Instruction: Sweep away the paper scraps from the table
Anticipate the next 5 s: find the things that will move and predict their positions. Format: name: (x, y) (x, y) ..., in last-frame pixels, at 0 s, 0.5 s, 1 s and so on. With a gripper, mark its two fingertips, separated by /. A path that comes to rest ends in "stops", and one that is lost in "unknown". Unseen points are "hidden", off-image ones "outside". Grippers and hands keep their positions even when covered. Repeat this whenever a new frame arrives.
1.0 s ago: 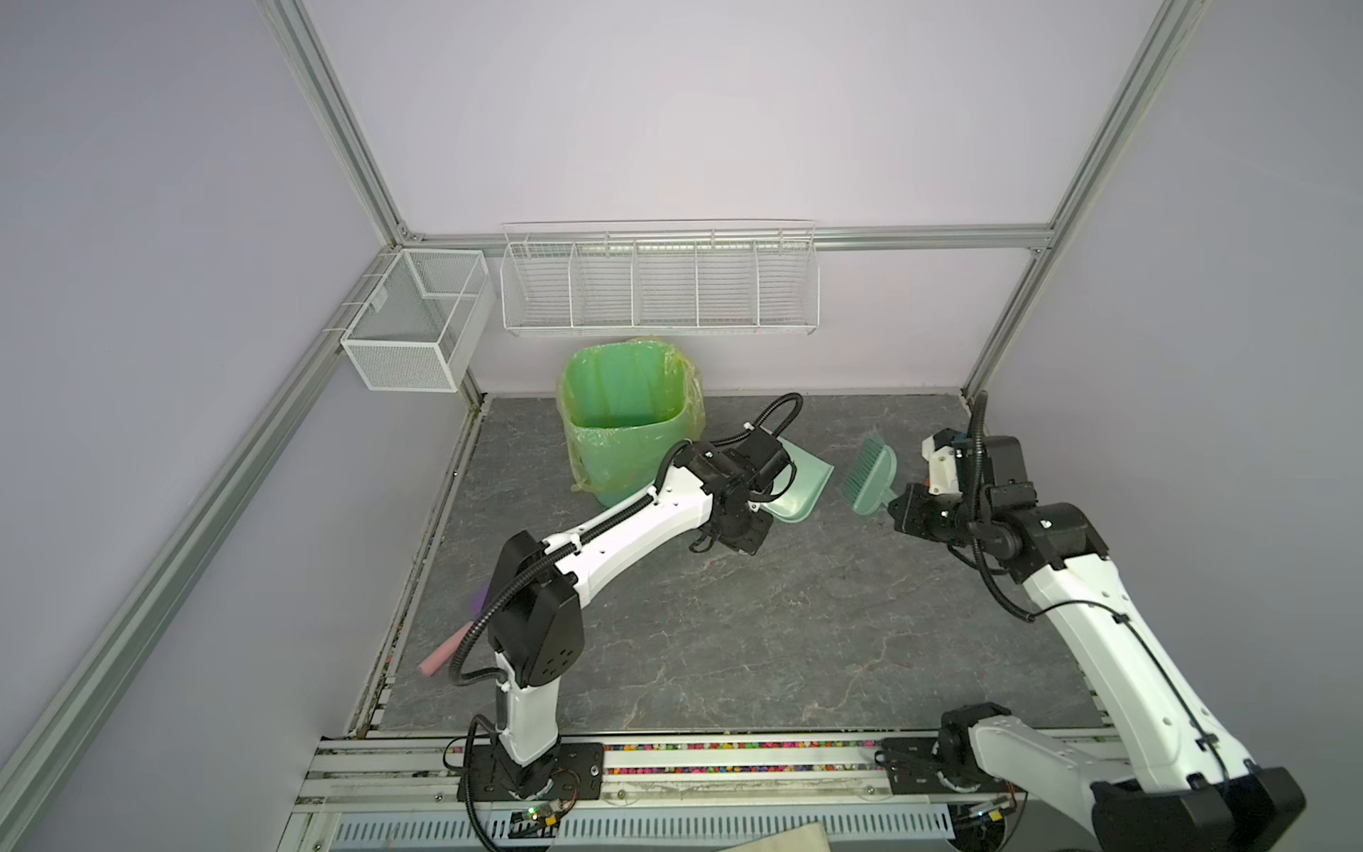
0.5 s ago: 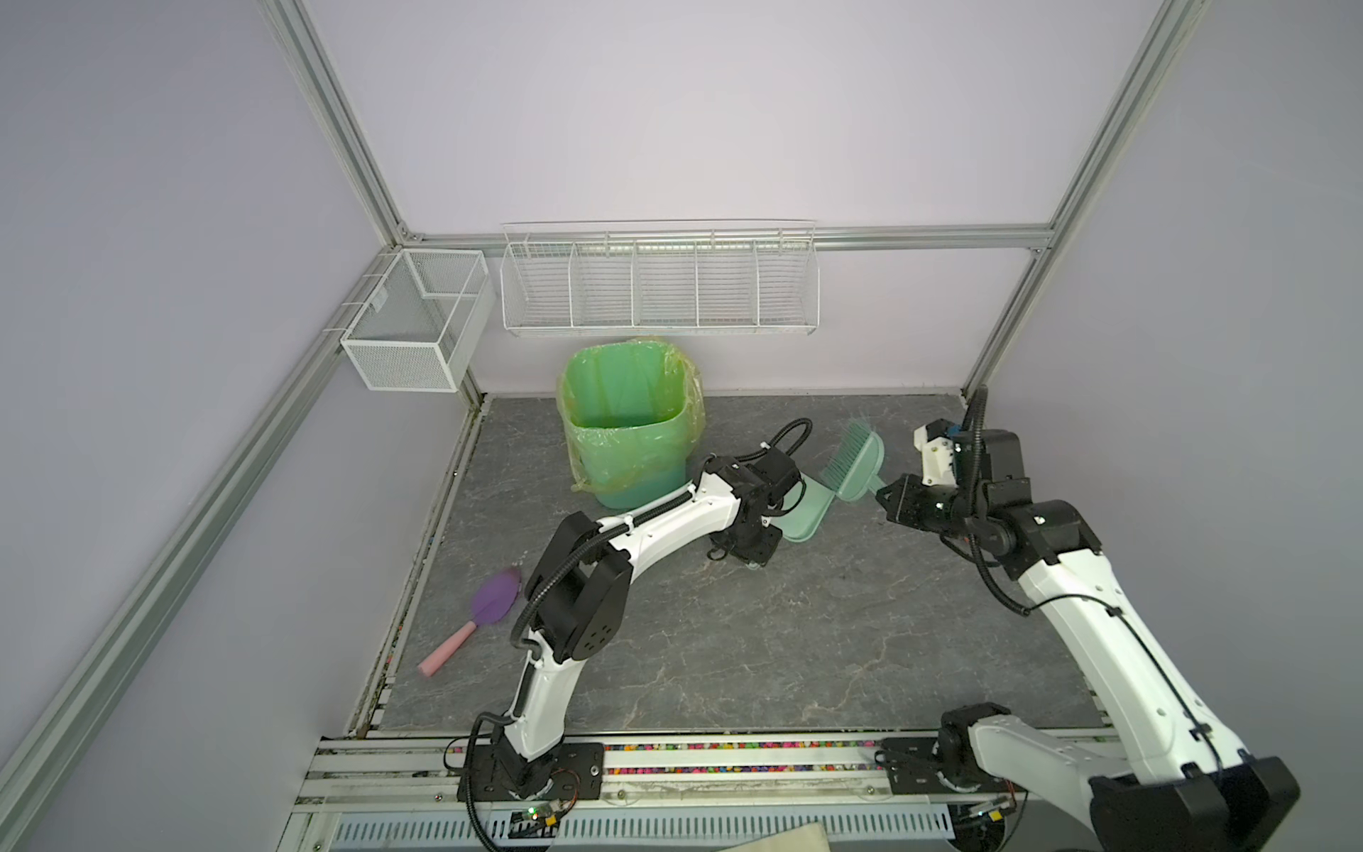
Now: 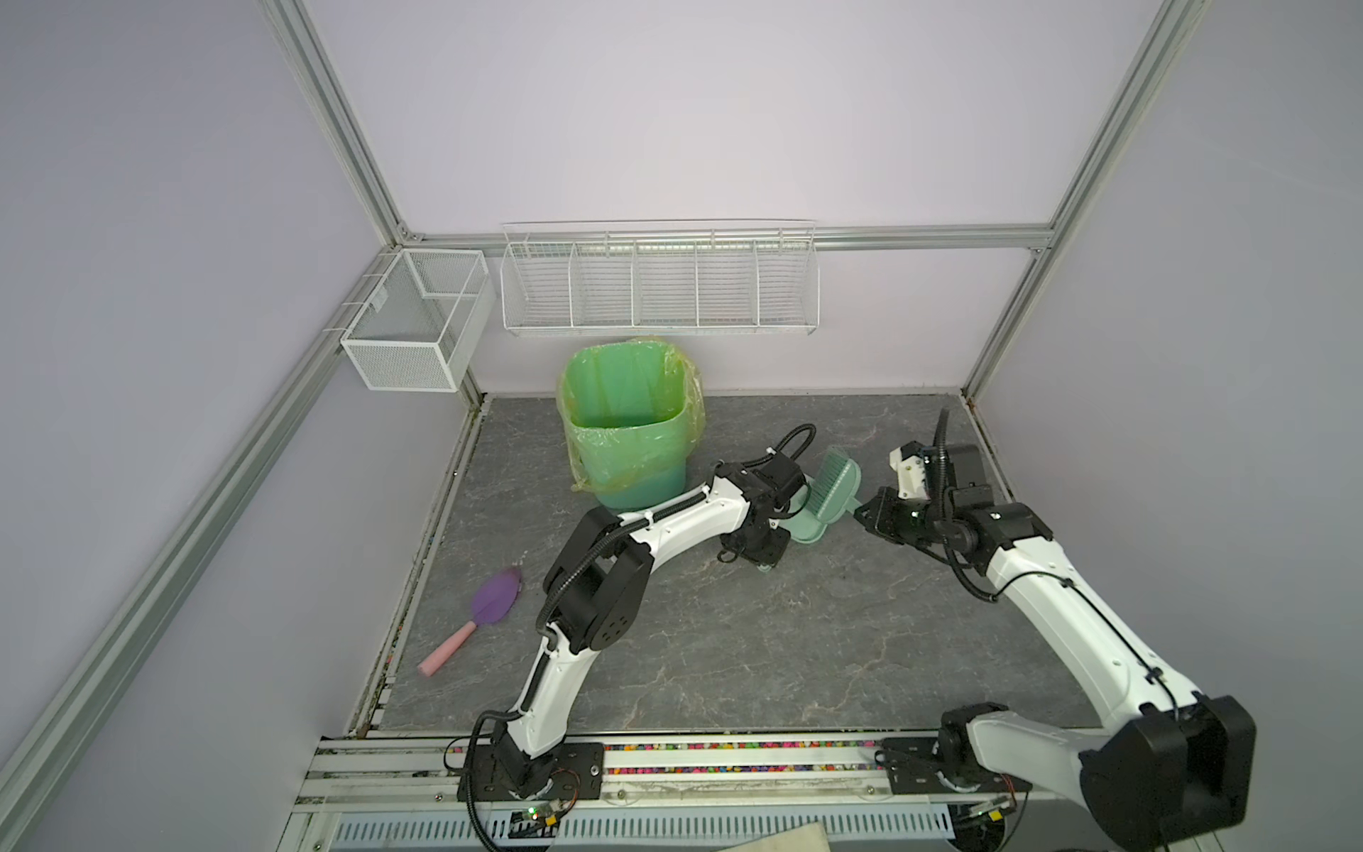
green hand brush: (837, 488) (820, 494) (816, 501) (808, 508) stops
robot's left gripper: (762, 559)/(763, 559) (762, 551)/(769, 555) (747, 546)/(766, 555) (735, 528)/(760, 539) (704, 552)/(740, 566) (671, 555)/(715, 569) (627, 539)/(684, 553) (564, 533)/(624, 536) (522, 538)/(581, 527) (490, 531)/(546, 508) (470, 537)/(522, 509)
robot's right gripper: (855, 514)/(858, 515) (836, 513)/(839, 514) (829, 512)/(831, 513) (822, 517)/(824, 518) (816, 526)/(823, 530) (812, 533)/(831, 543) (815, 533)/(852, 549) (845, 517)/(883, 529) (873, 510)/(915, 520) (882, 501)/(925, 511) (899, 501)/(946, 514)

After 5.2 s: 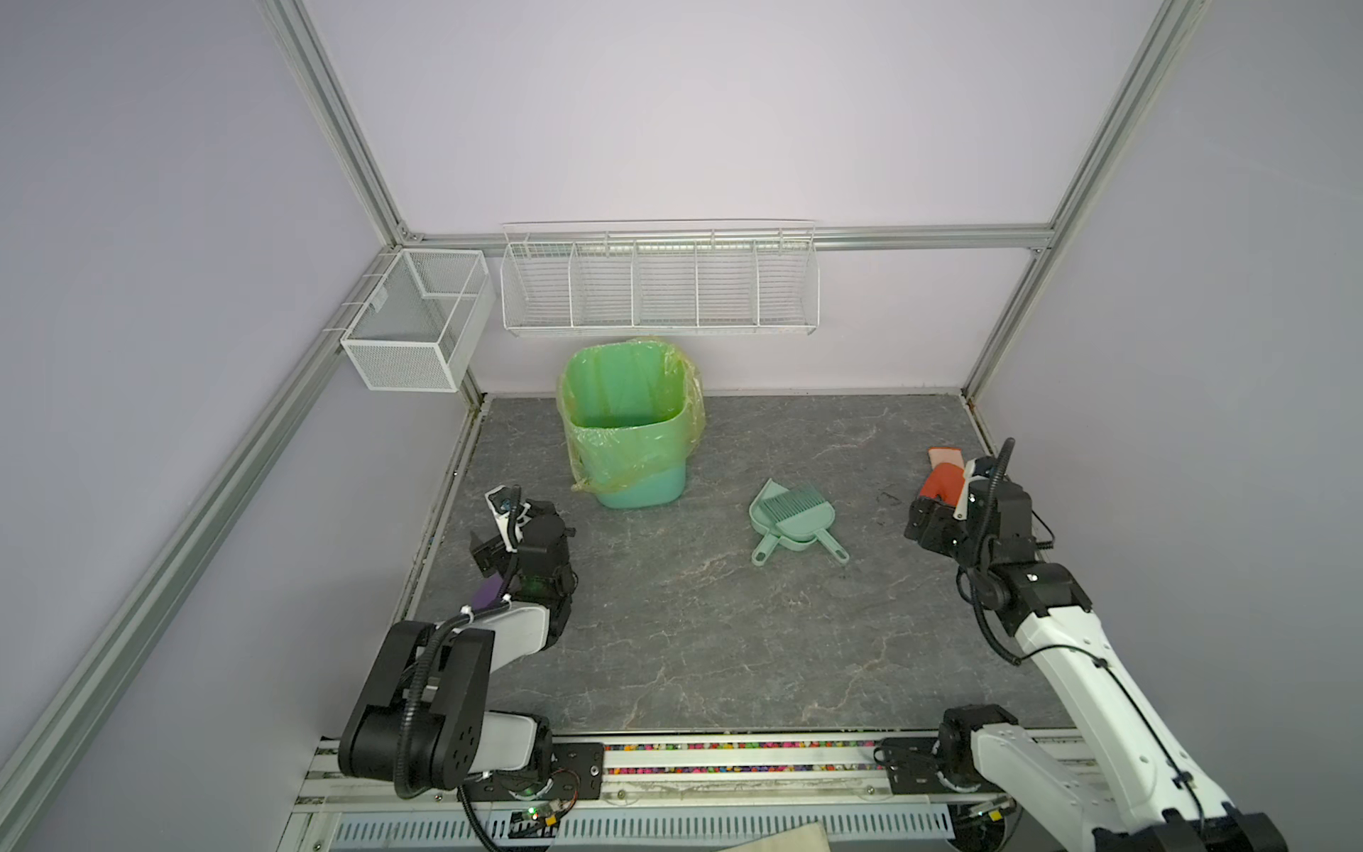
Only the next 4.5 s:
robot's left gripper: (475, 533)/(526, 505) (495, 515)/(547, 496) stops
robot's right gripper: (913, 505)/(962, 521) (940, 509)/(990, 530) (927, 509)/(975, 526) (934, 513)/(981, 530) (911, 504)/(959, 513) (895, 505)/(941, 509) stops

